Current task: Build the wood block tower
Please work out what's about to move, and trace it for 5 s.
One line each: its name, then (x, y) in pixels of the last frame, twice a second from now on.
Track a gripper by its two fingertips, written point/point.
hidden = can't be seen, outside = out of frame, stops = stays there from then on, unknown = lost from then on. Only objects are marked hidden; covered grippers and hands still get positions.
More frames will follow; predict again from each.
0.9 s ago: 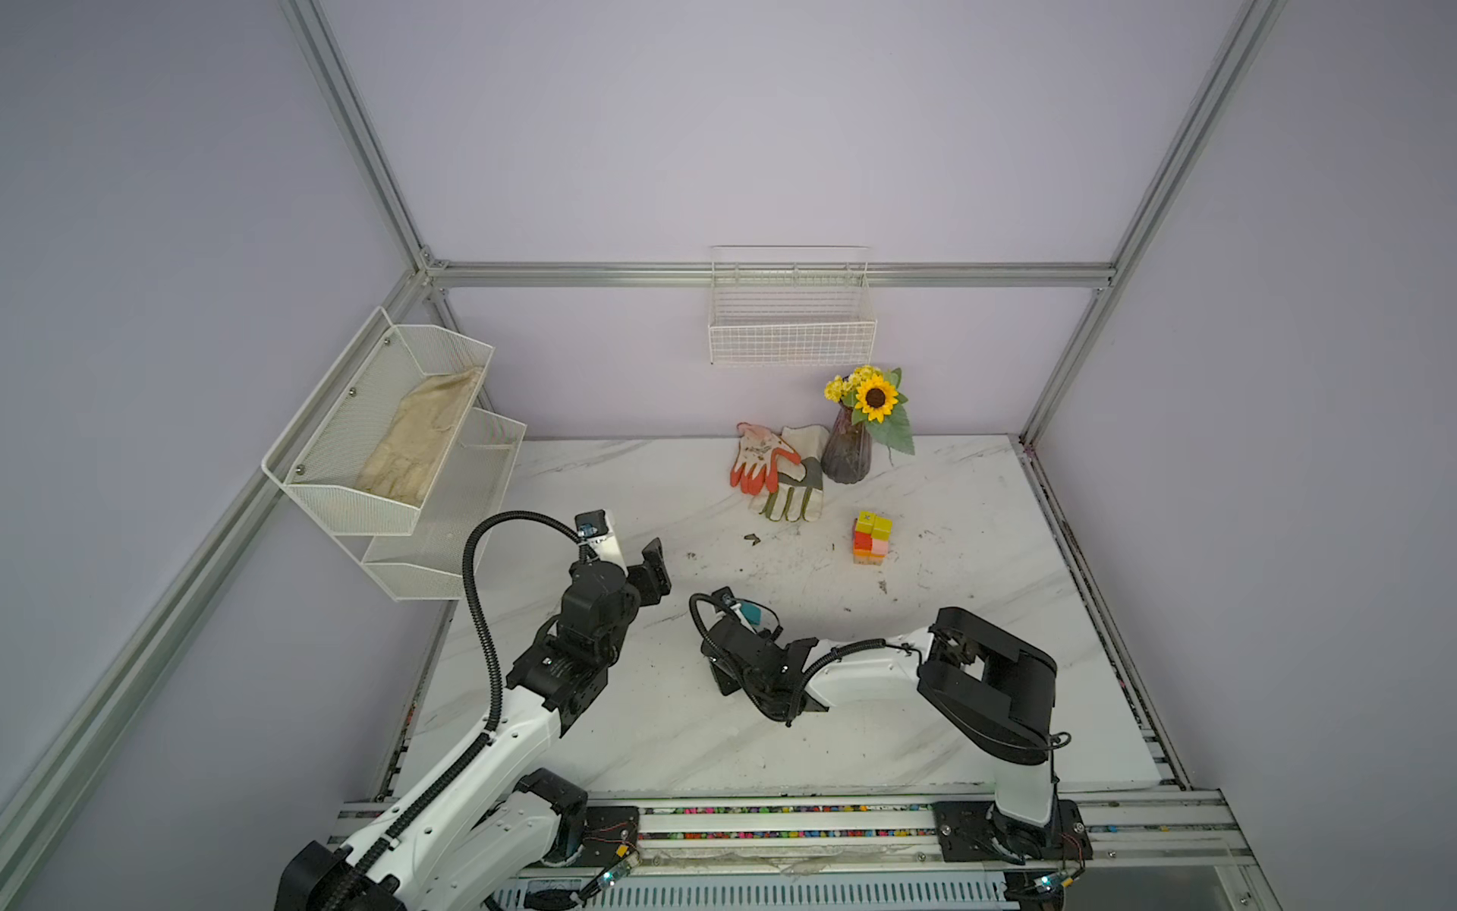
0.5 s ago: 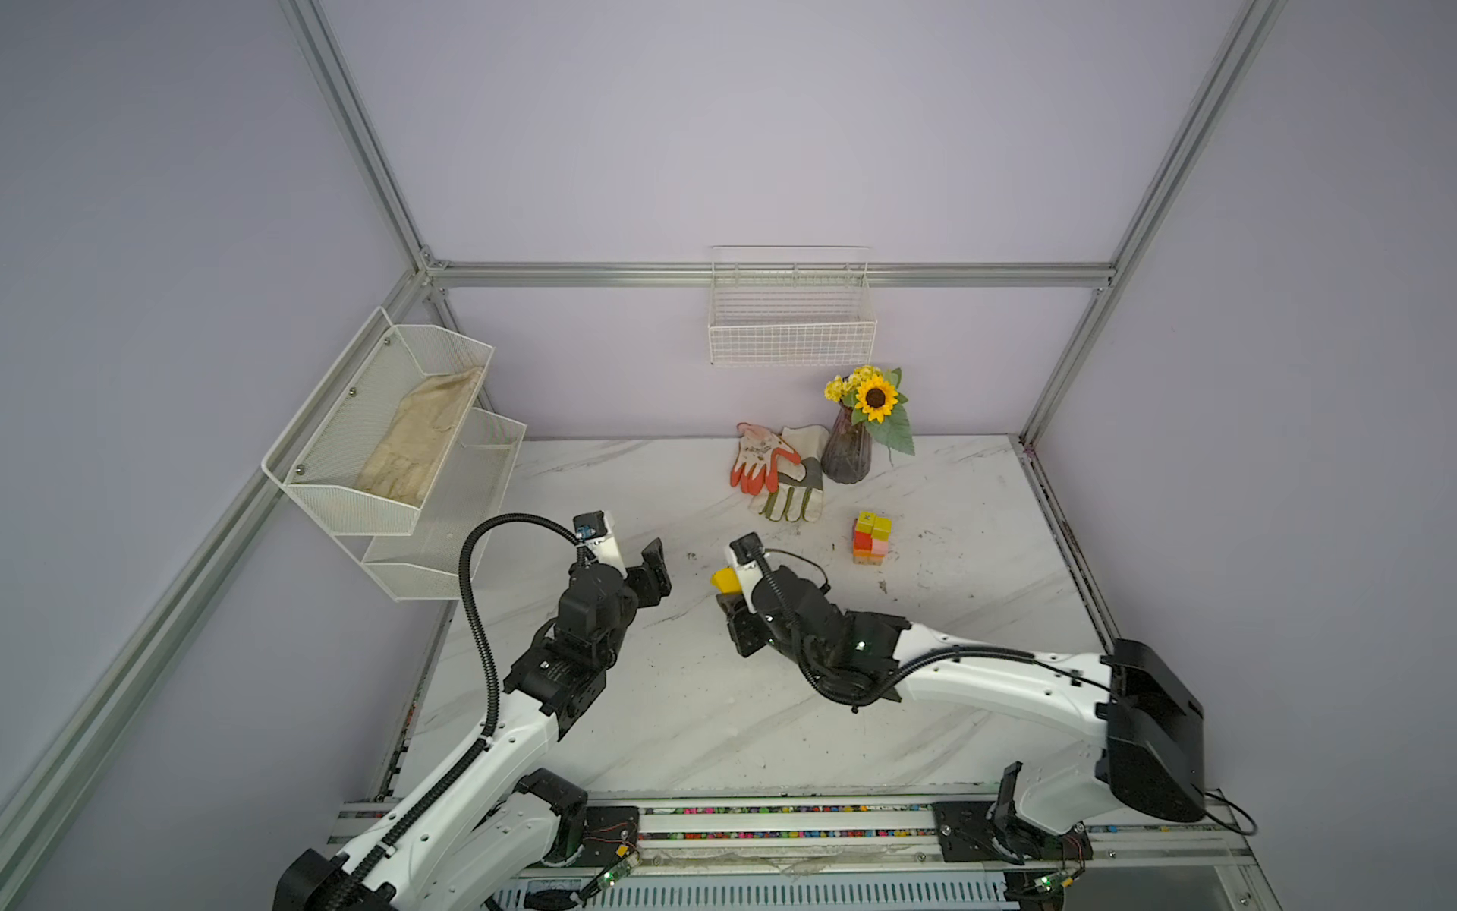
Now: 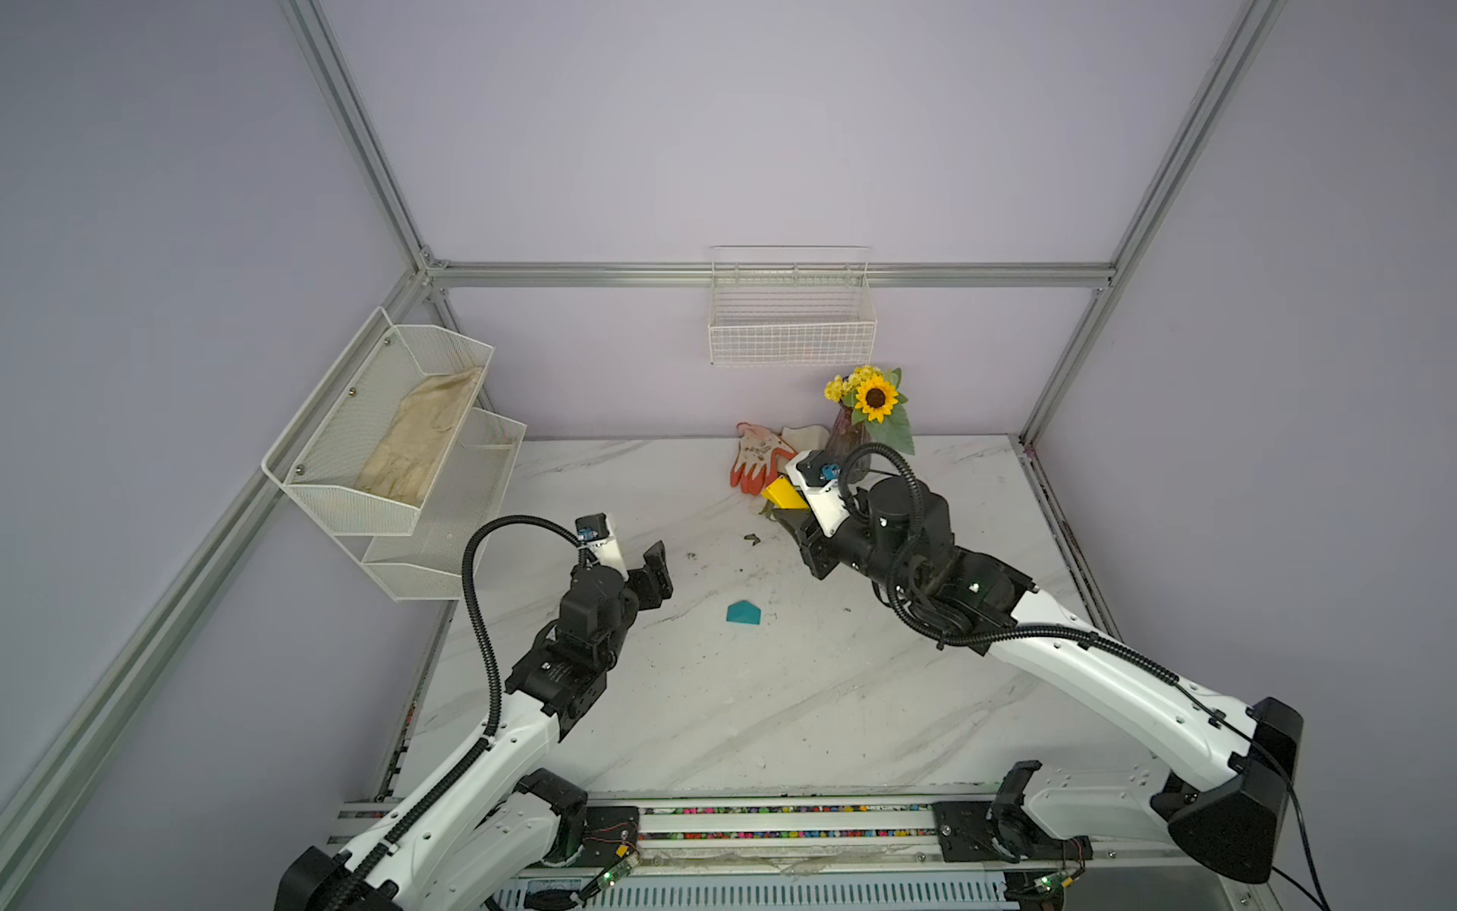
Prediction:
yellow wood block: (785, 494) (851, 467) (864, 475) (872, 496) (875, 511) stops
robot's right gripper: (774, 513)/(789, 498) (846, 483)/(854, 468) (865, 489)/(869, 474) (873, 508)/(875, 494) (876, 519)/(877, 507) (875, 523)/(877, 511) (874, 522)/(879, 504) (874, 512)/(880, 489) (805, 520)/(809, 477) (755, 622)/(753, 582) (741, 633)/(739, 598)

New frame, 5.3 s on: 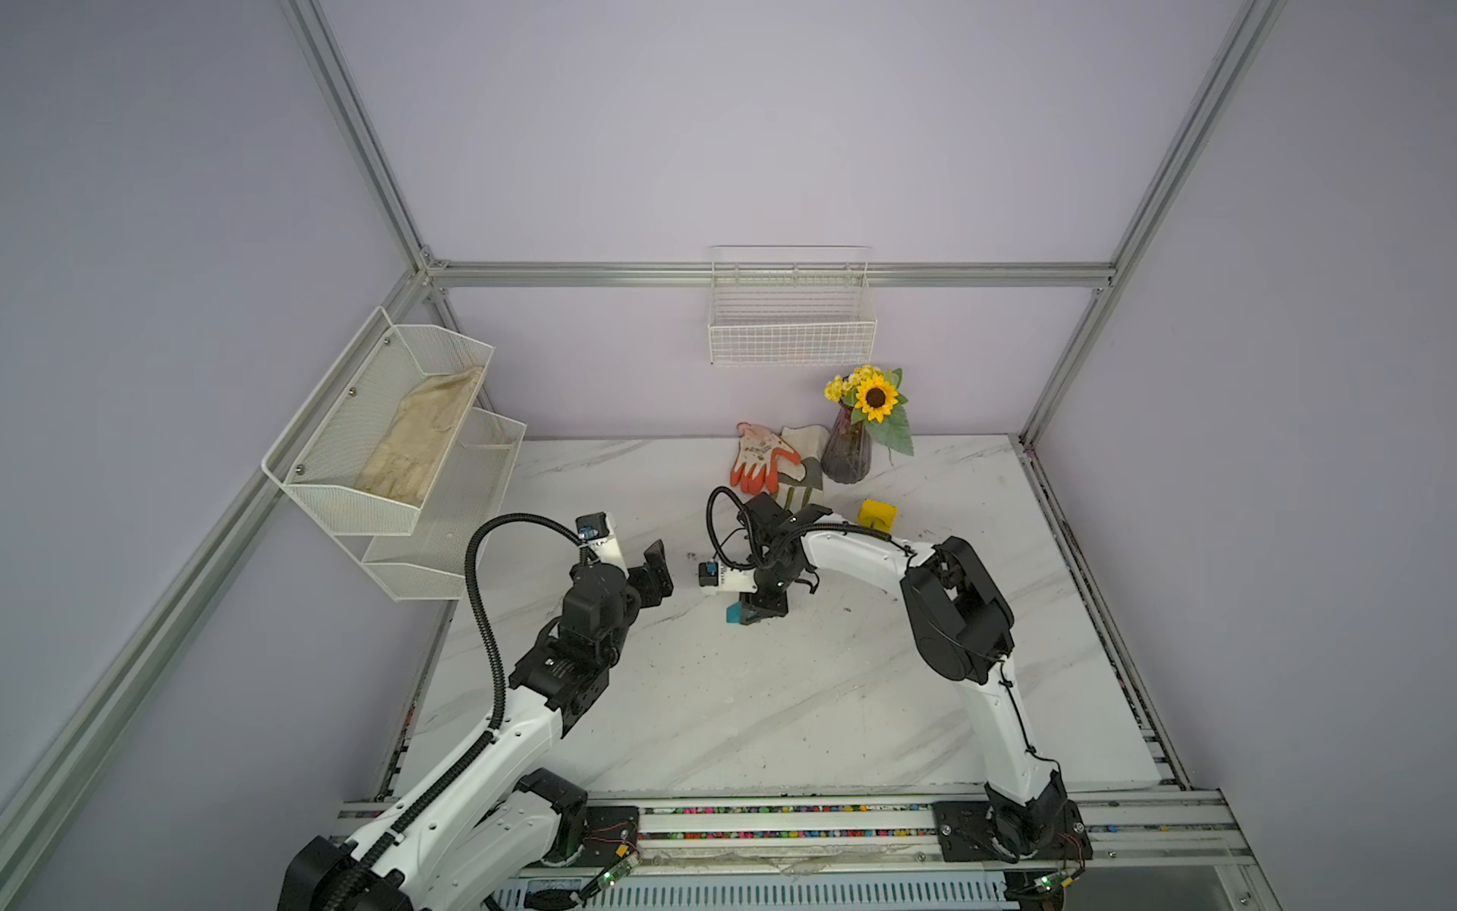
teal roof-shaped block: (742, 613) (786, 520) (874, 471) (876, 497) stops
robot's left gripper: (610, 552)/(660, 544) (611, 552)/(660, 544) (612, 553)/(661, 545) (612, 553)/(661, 545) (613, 553)/(661, 546) (613, 553)/(661, 546) (613, 554)/(662, 546) (613, 554)/(662, 546) (598, 555)/(651, 544) (515, 594)/(574, 573) (521, 582)/(577, 565)
robot's right gripper: (742, 623)/(741, 610) (774, 546)/(774, 531) (871, 484)/(876, 470) (874, 516)/(878, 503) (877, 518)/(881, 505) (877, 519)/(880, 505) (877, 513)/(882, 499) (876, 516)/(882, 497) (864, 487)/(878, 453) (971, 524)/(1033, 532) (945, 556)/(999, 567)

